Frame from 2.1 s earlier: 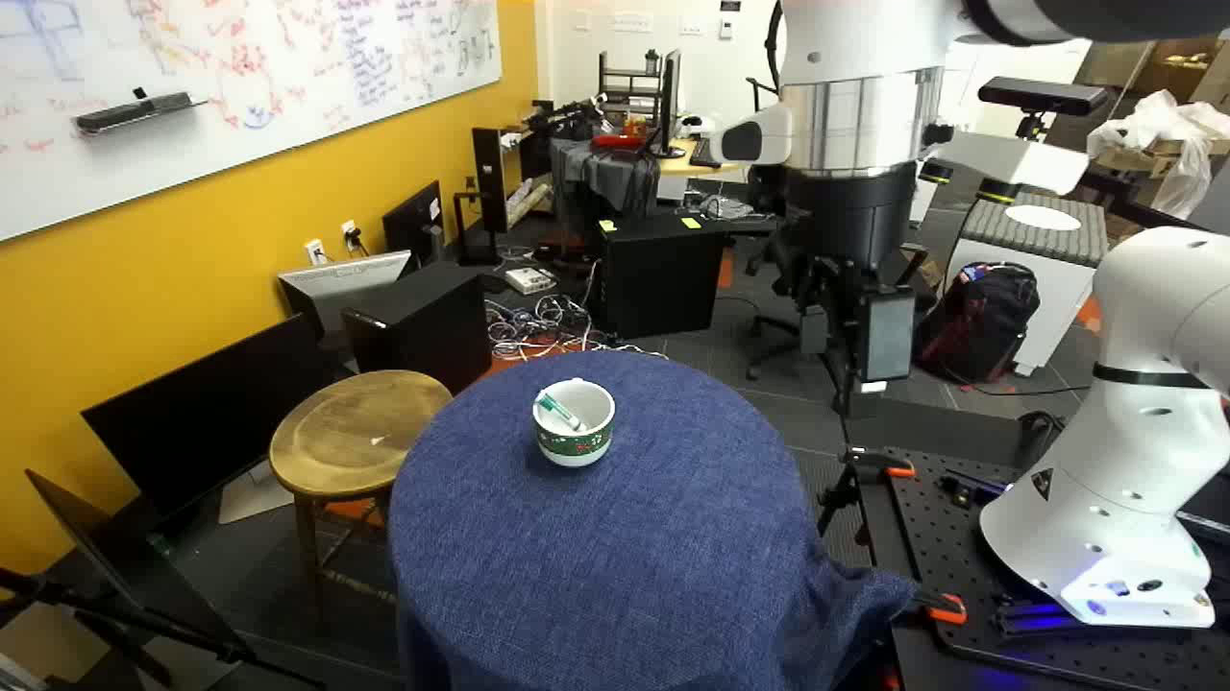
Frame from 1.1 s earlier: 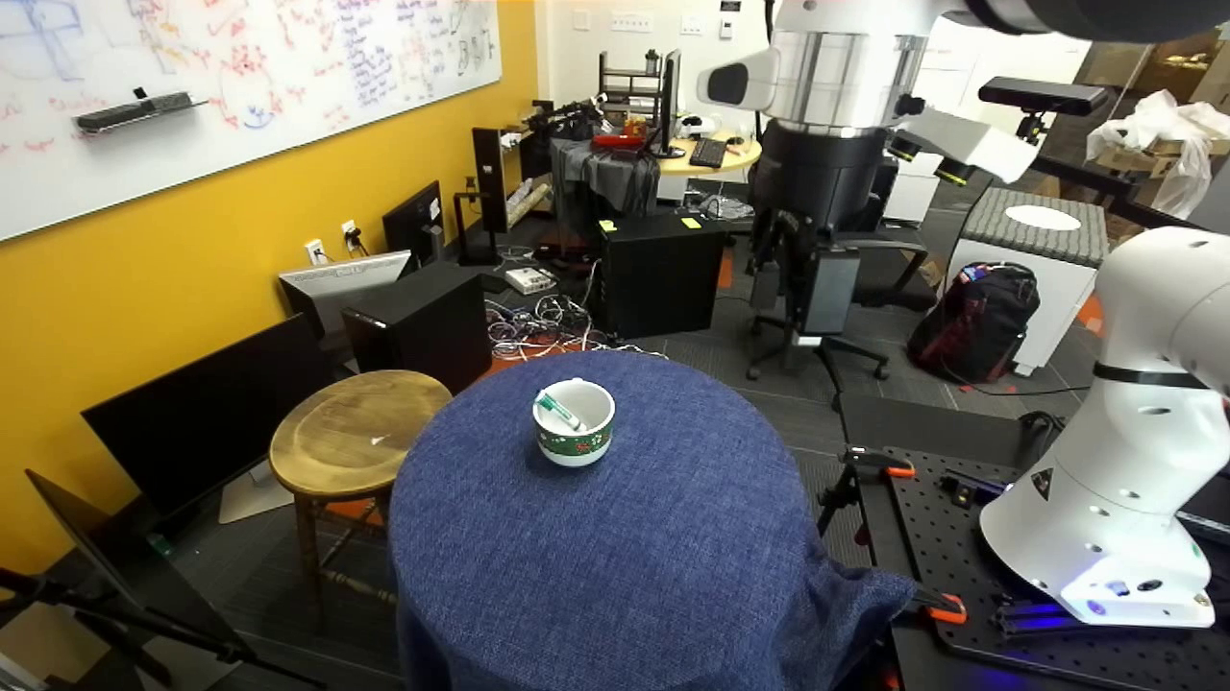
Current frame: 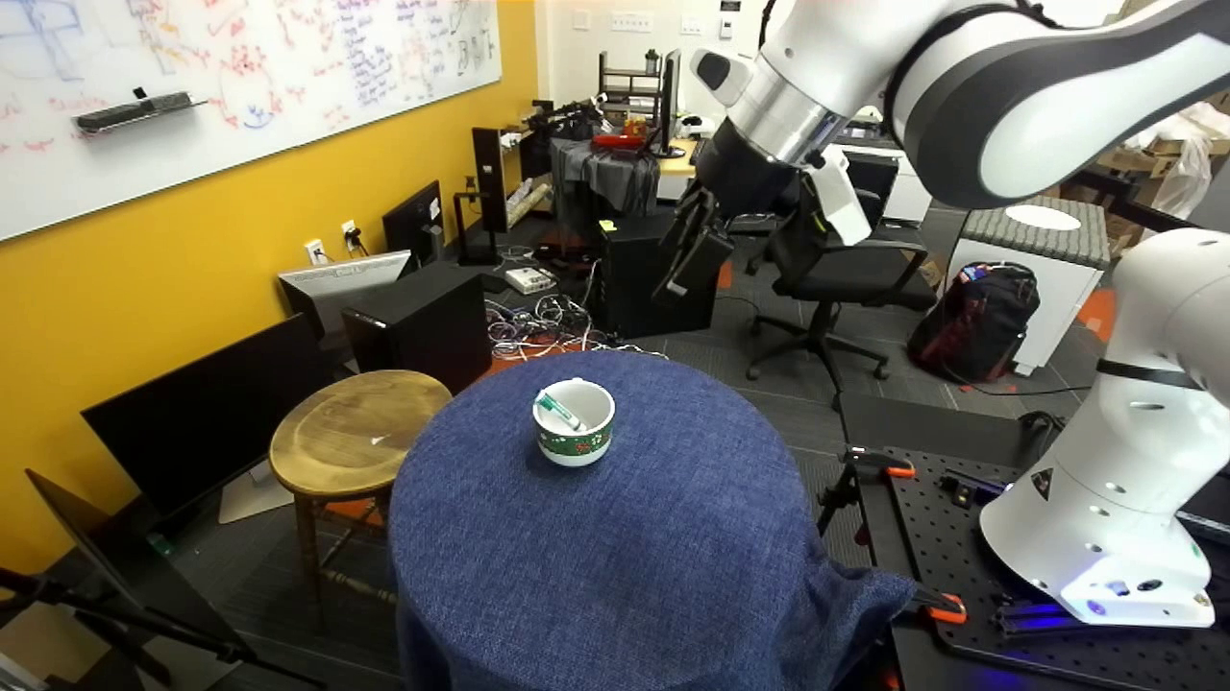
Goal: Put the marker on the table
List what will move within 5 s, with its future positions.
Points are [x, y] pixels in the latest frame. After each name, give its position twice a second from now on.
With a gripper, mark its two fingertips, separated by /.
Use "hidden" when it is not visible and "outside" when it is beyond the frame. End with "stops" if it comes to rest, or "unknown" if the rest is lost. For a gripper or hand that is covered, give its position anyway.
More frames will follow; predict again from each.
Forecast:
gripper: [663, 249]/[659, 298] [659, 244]/[646, 288] [652, 273]/[639, 311] [648, 286]/[637, 319] [648, 286]/[637, 320] [639, 311]/[627, 343] [631, 334]/[619, 367] [618, 349]/[610, 385] [605, 357]/[600, 395] [592, 367]/[585, 406] [586, 376]/[579, 414]

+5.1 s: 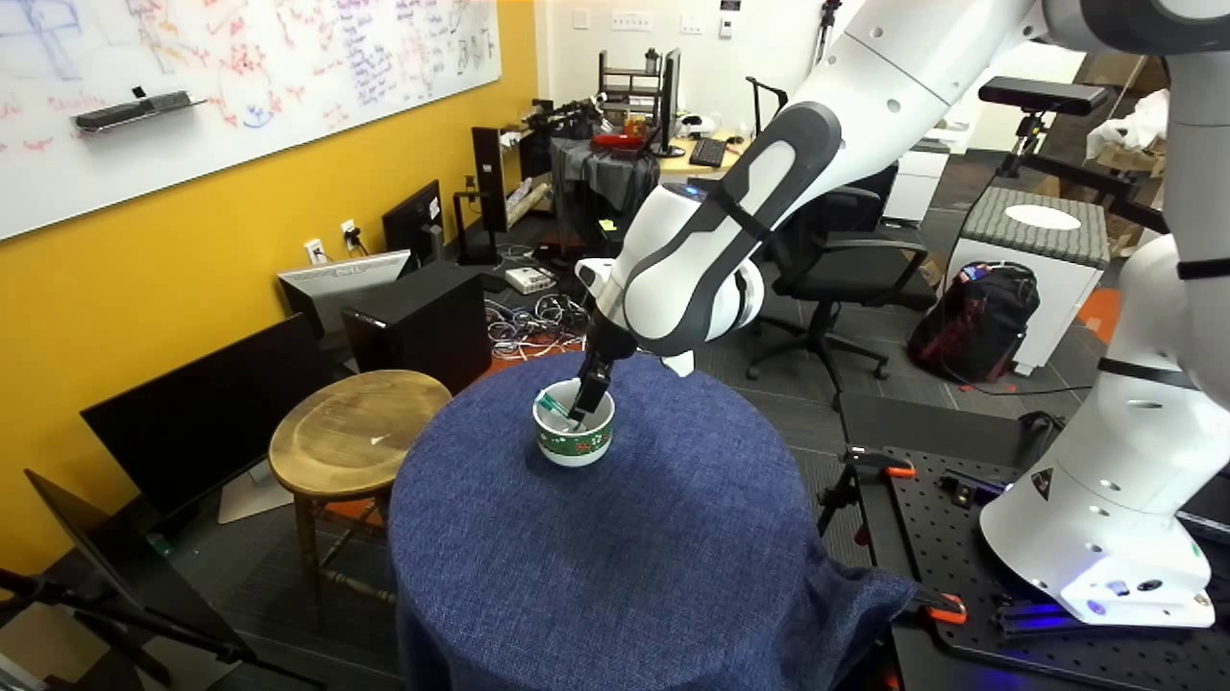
green and white marker: [567, 418] [567, 418] [567, 418] [567, 418] [567, 418] [564, 413] [561, 407] [571, 381] [584, 344] [624, 297] [653, 300]
gripper: [584, 377]/[577, 415] [572, 382]/[566, 416] [567, 384]/[561, 416] [563, 392]/[558, 421] [559, 404]/[557, 416] [556, 408]/[555, 417] [552, 397]/[551, 406] [559, 370]/[557, 380] [574, 325]/[571, 334] [618, 281]/[613, 287] [657, 269]/[651, 273]

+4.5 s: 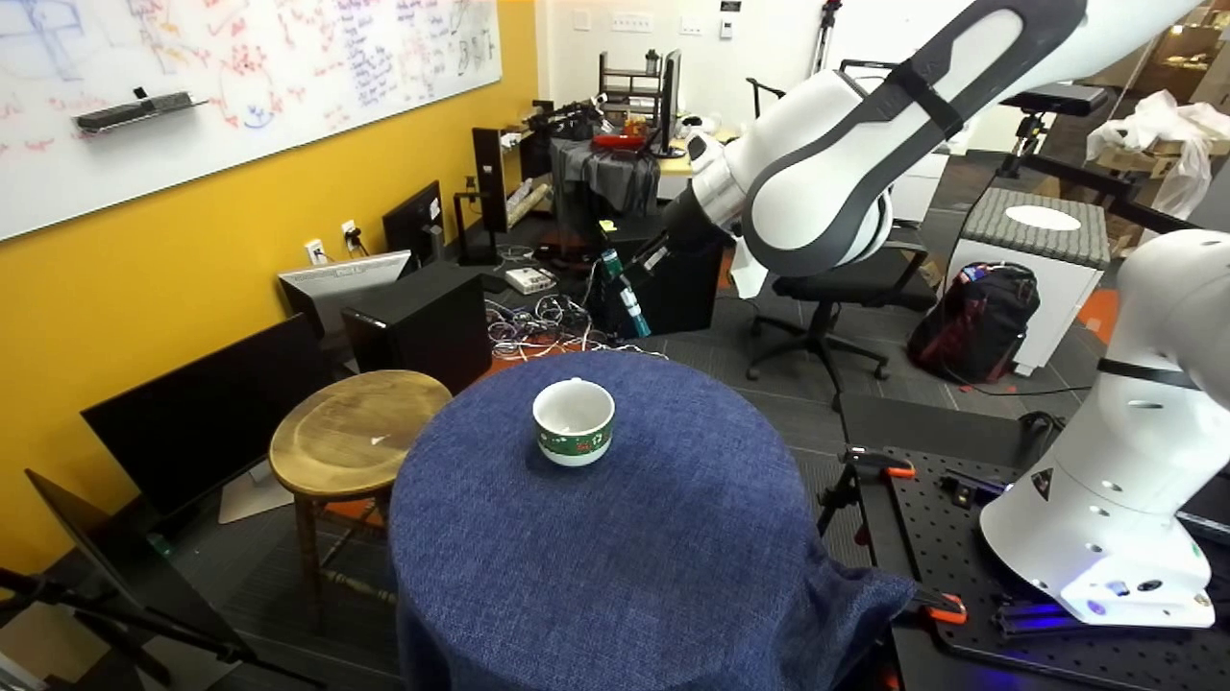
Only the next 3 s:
green and white marker: [627, 294] [655, 301] [684, 308] [691, 323] [684, 343] [674, 374] [665, 401]
gripper: [622, 279]/[616, 285] [658, 270]/[652, 274] [682, 292]/[675, 295] [690, 311]/[684, 313] [680, 332]/[673, 335] [674, 349]/[667, 351] [677, 346]/[654, 352]

